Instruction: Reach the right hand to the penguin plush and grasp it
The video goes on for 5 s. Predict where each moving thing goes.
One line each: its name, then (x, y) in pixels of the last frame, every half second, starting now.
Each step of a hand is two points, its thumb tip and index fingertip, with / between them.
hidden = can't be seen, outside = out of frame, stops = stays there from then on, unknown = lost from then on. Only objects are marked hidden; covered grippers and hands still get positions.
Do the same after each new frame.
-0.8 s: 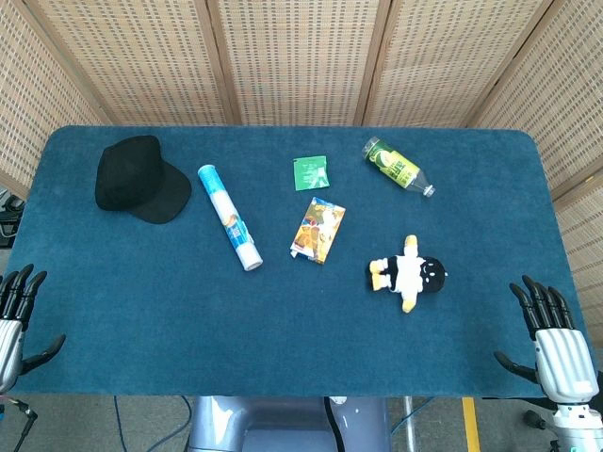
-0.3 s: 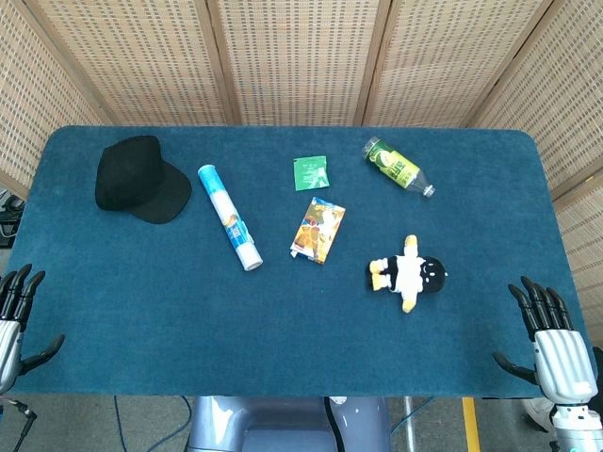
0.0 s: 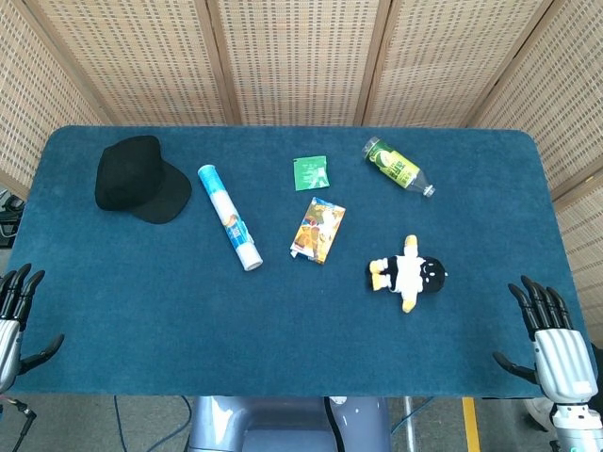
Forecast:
left robot hand: (63, 335)/(43, 271) (65, 333)/(46, 270) (66, 331)/(48, 269) (67, 329)/(50, 267) (68, 329)/(52, 267) stops
right robot hand: (493, 354)/(509, 284) (492, 342)/(501, 277) (484, 325)/(483, 275) (461, 310)/(452, 281) (435, 312)/(426, 288) (424, 313)/(409, 293) (418, 313)/(401, 293) (416, 314)/(397, 293) (416, 312)/(397, 291) (415, 311)/(396, 290) (410, 310)/(393, 290)

